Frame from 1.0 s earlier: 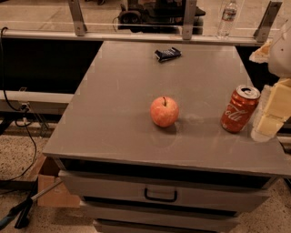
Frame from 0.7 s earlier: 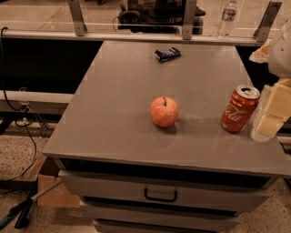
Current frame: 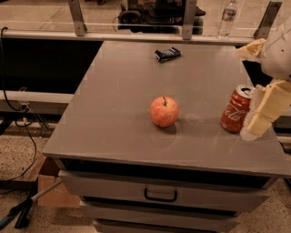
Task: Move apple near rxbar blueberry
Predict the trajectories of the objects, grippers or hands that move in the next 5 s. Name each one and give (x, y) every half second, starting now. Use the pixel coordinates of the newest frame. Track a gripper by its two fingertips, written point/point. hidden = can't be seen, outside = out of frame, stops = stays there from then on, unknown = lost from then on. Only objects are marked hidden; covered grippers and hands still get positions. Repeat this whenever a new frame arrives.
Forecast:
red apple: (165, 112) (165, 112) (165, 112) (165, 112) (165, 112) (165, 112) (165, 112) (167, 100) (169, 87) (182, 64) (196, 52)
robot gripper with yellow fingers: (246, 137)/(237, 53) (211, 133)/(204, 54) (188, 133)/(191, 57) (178, 133)/(188, 61) (175, 133)/(188, 68) (171, 132)/(184, 77) (164, 131)/(175, 88) (164, 115)/(173, 83) (165, 100)/(172, 78) (178, 77)/(185, 56) (191, 63)/(198, 46)

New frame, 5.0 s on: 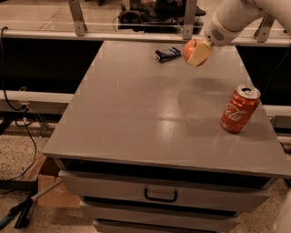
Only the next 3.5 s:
red apple: (196, 52) (188, 52) (184, 53) (180, 54) (179, 56) (180, 61) (179, 63) (178, 63)
robot gripper with yellow fingers: (191, 63)/(198, 46) (182, 62)/(190, 46) (177, 62)/(184, 47) (174, 63)/(180, 47) (173, 64)/(179, 49) (170, 68)/(178, 49) (179, 66)/(188, 44) (189, 62)/(199, 38)

